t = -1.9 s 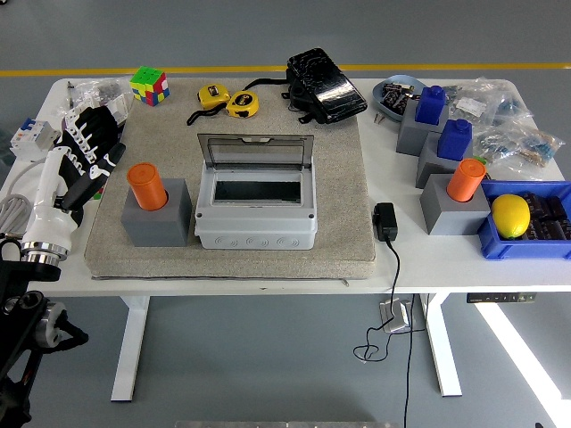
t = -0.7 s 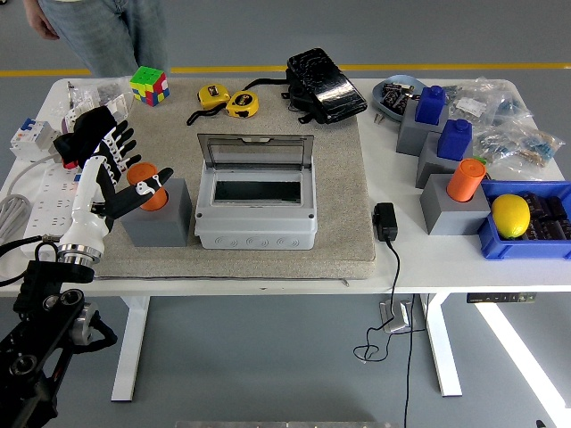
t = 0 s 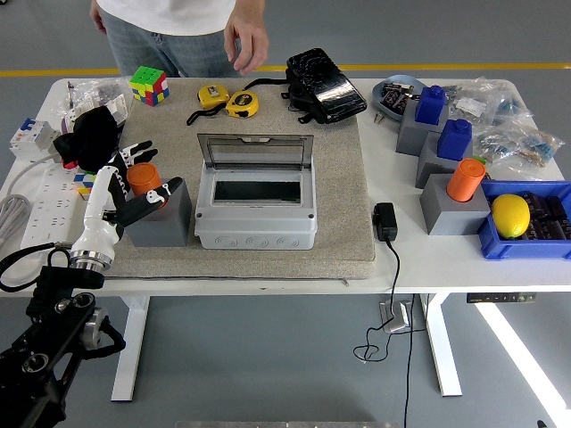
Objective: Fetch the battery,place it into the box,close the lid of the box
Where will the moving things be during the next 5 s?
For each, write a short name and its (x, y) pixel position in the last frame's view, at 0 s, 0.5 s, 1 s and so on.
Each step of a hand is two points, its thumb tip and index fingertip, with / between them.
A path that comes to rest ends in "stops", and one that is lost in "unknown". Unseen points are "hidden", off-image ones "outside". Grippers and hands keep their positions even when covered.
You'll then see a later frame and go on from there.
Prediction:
left robot hand: (181, 179)/(151, 143) (182, 177)/(152, 141) (178, 178)/(148, 144) (179, 180)/(153, 150) (177, 178)/(154, 159) (178, 178)/(155, 170) (181, 178)/(158, 172) (185, 185)/(160, 174) (186, 182)/(158, 175) (187, 178)/(158, 173) (188, 165)/(159, 161)
human hand: (231, 60)/(237, 69) (252, 152)/(275, 153) (252, 157)/(272, 158) stops

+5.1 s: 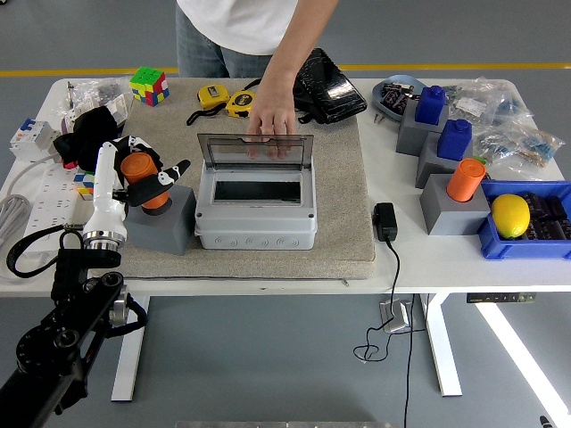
orange cylindrical battery: (145, 180) (136, 140) (139, 133) (161, 157) (193, 174) (226, 178) (246, 182) (260, 185) (280, 190) (288, 183) (280, 185)
left robot hand: (188, 162)/(159, 158) (185, 135)/(149, 112) (190, 149)/(167, 111) (203, 183)/(195, 138) (230, 202)/(229, 156) (259, 208)/(262, 161) (278, 212)/(282, 165) (292, 214)/(296, 168) (312, 219)/(317, 174) (321, 211)/(326, 167) (313, 212)/(317, 168)

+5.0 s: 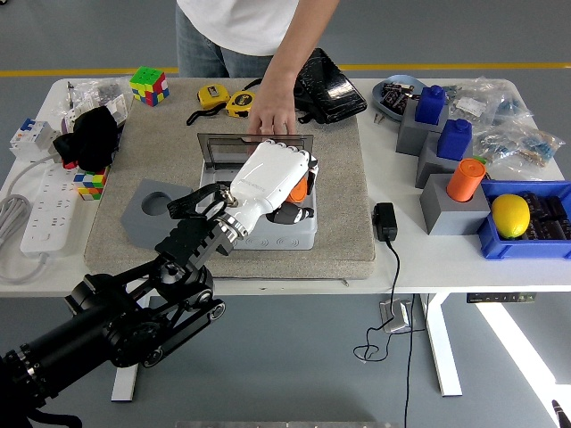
orange cylindrical battery: (280, 185) (280, 187) (278, 190) (277, 191) (276, 192) (265, 191) (239, 196) stops
left robot hand: (313, 212)/(317, 168) (313, 213)/(317, 170) (312, 216)/(315, 174) (312, 216)/(313, 175) (318, 219)/(313, 173) (327, 216)/(331, 144) (337, 194)/(324, 110) (332, 168)/(304, 91) (302, 144)/(276, 81) (269, 147)/(248, 110) (259, 156)/(236, 136)

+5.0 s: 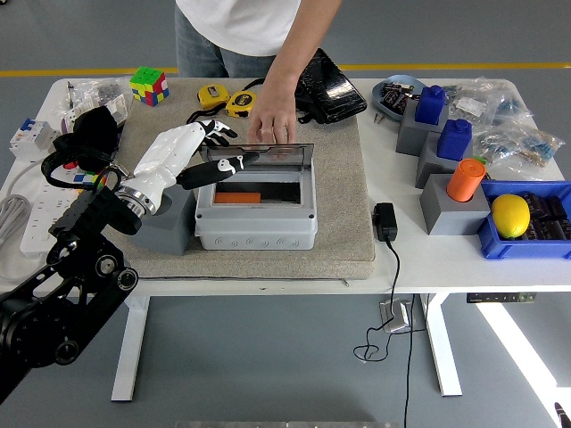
tinted transparent box lid: (257, 157) (256, 185) stops
left robot hand: (259, 156)/(236, 136) (244, 185)/(214, 181) (237, 129)/(210, 117) (128, 64)/(110, 31) (22, 65)/(17, 26) (0, 106)/(7, 65) (0, 108)/(10, 63) (0, 104)/(10, 55) (19, 106)/(29, 69) (65, 103)/(83, 104) (56, 100)/(79, 102)
human hand: (252, 158)/(272, 158) (250, 158)/(270, 159) (248, 128)/(256, 147) (134, 20)/(125, 28) outside outside outside outside outside outside outside

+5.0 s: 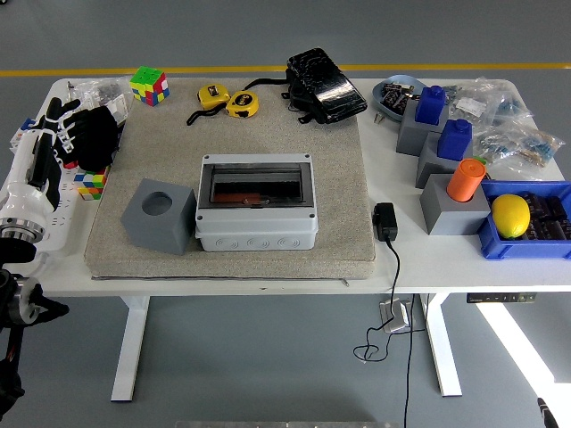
left robot hand: (56, 100)/(79, 102) (54, 98)/(78, 101) (56, 99)/(80, 101) (53, 97)/(77, 99) (45, 95)/(72, 96) (42, 95)/(70, 96) (47, 100)/(72, 102) stops

